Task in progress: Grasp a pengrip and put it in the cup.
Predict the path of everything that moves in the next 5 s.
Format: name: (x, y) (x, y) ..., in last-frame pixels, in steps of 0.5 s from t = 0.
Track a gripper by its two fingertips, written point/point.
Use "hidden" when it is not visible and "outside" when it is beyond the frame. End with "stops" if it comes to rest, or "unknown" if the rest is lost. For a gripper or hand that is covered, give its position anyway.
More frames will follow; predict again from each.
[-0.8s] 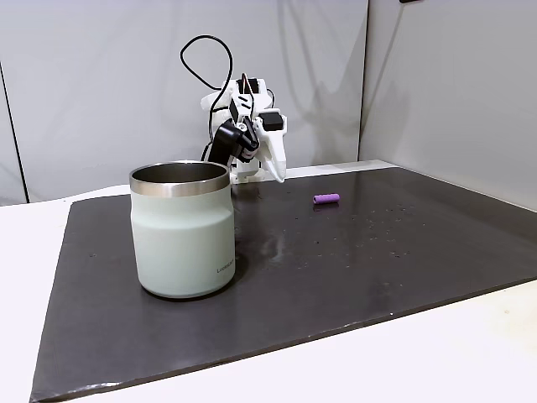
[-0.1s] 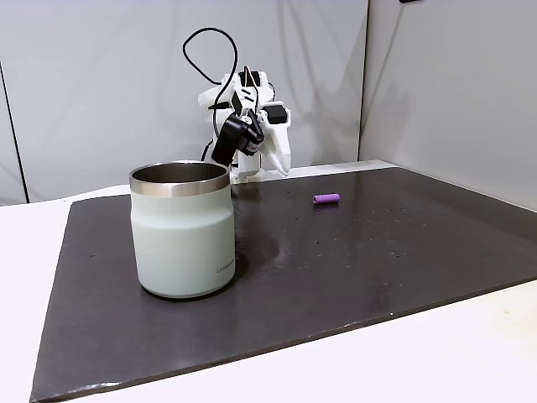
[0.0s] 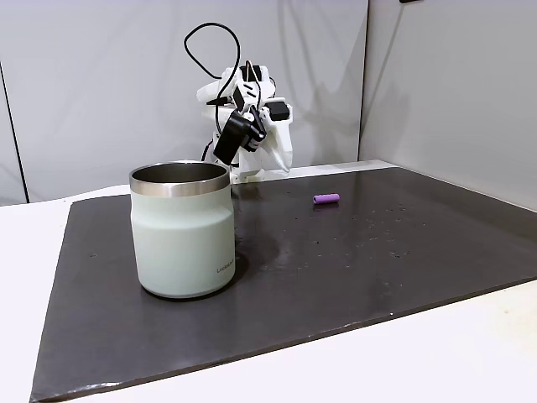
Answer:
purple pen grip: (326, 199) (326, 199) (326, 199) (326, 199) (326, 199) (326, 198) (291, 174) (246, 143) (201, 112) (177, 102) (159, 98)
white robot gripper: (289, 171)/(285, 170) (313, 155)/(305, 158) (321, 172)/(311, 171) (328, 189)/(315, 185) (325, 200)/(316, 194) (324, 203)/(318, 198) (287, 177)/(283, 174) (241, 145)/(237, 143) (195, 113)/(192, 112) (171, 101)/(167, 104) (152, 95)/(148, 101)

